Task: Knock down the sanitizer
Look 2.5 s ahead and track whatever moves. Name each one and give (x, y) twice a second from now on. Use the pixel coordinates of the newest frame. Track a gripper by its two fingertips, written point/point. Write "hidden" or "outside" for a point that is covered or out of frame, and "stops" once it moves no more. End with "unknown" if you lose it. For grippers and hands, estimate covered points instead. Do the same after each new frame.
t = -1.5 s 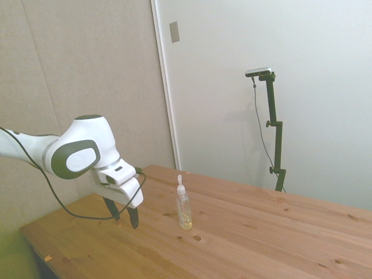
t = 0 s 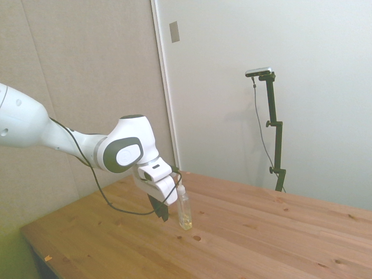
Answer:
clear sanitizer pump bottle: (184, 207) (194, 208) (203, 209) (209, 210) stops
gripper: (166, 218)/(160, 214) (171, 211)/(170, 210) (184, 207)/(184, 207) (198, 200)/(198, 200) (206, 197)/(206, 197) (199, 199)/(197, 197)

